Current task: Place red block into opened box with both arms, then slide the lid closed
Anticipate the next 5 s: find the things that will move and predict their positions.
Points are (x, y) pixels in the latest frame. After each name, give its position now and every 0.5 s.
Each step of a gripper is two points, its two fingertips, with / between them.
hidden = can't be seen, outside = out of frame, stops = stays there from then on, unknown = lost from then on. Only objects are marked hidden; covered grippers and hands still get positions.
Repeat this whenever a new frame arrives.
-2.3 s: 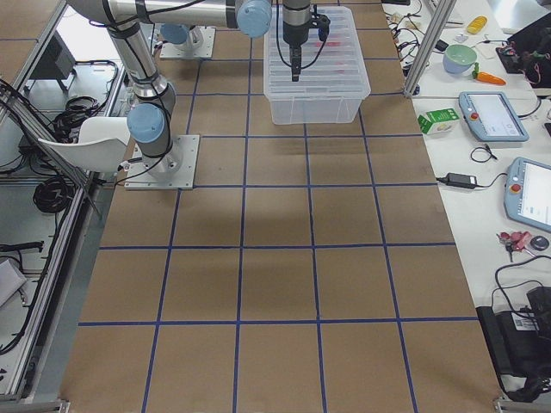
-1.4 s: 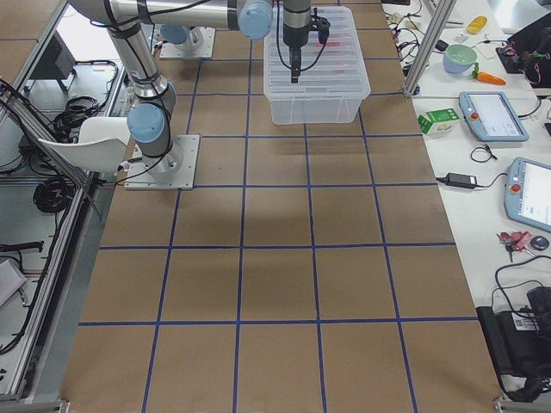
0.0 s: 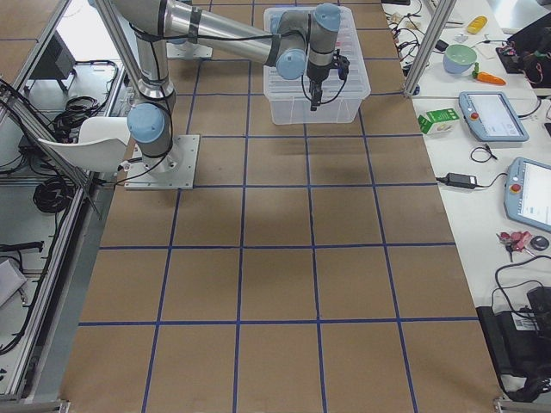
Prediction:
clear plastic box lid: (313, 49) (313, 51) (314, 54) (315, 59) (316, 64) (317, 68) (318, 73) (319, 78) (320, 80) stops
robot's left gripper: outside outside outside outside outside/(297, 7) (303, 8)/(300, 16) (302, 14)/(299, 21) (301, 16)/(300, 20) (302, 6)/(301, 9) outside outside
robot's right gripper: (312, 92)/(313, 109) (313, 94)/(314, 111) (315, 100)/(316, 117) (316, 107)/(318, 123) (317, 111)/(319, 128) (318, 119)/(321, 136) (321, 127)/(324, 144) (323, 131)/(326, 149) (327, 132)/(331, 149) (326, 135)/(331, 152) (326, 137)/(331, 154)

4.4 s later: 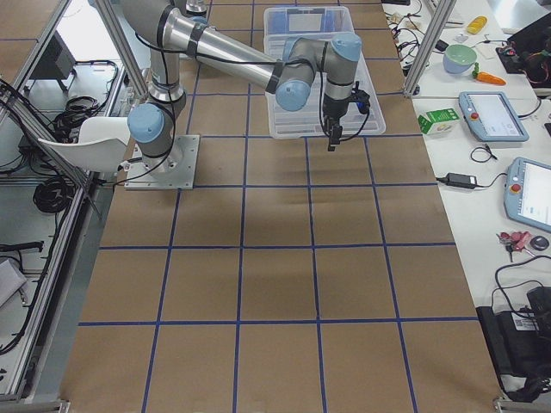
robot's left gripper: outside outside outside/(302, 1) (298, 18)/(297, 22) (294, 30)/(294, 35) (290, 42)/(290, 46) (289, 46)/(288, 50) (296, 36)/(295, 47) (299, 17)/(298, 28) outside outside
robot's right gripper: (327, 134)/(331, 151) (326, 137)/(331, 154) (327, 131)/(331, 148) (334, 118)/(338, 136) (331, 115)/(335, 134) (329, 118)/(332, 136) (328, 119)/(332, 137) (328, 119)/(332, 138) (329, 121)/(332, 139) (329, 134)/(332, 153) (328, 144)/(331, 164)

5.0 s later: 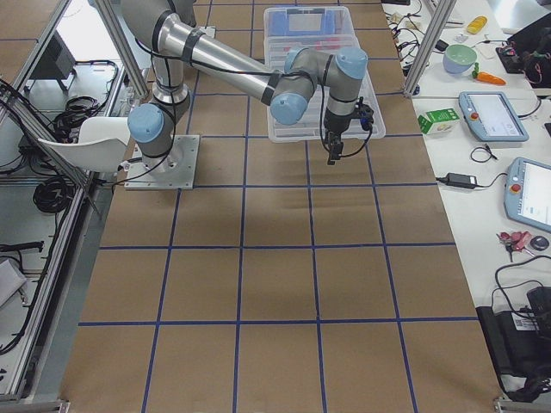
clear plastic box lid: (321, 84) (320, 83) (319, 82) (319, 77) (318, 68) (317, 60) (316, 55) (315, 53) stops
robot's right gripper: (327, 145)/(331, 164) (324, 146)/(327, 165) (320, 143)/(323, 163) (319, 137)/(322, 156) (320, 124)/(322, 142) (319, 115)/(320, 132) (318, 105)/(318, 121) (318, 101)/(317, 117) (321, 90)/(320, 107) (312, 76)/(310, 93) (303, 66)/(302, 85)

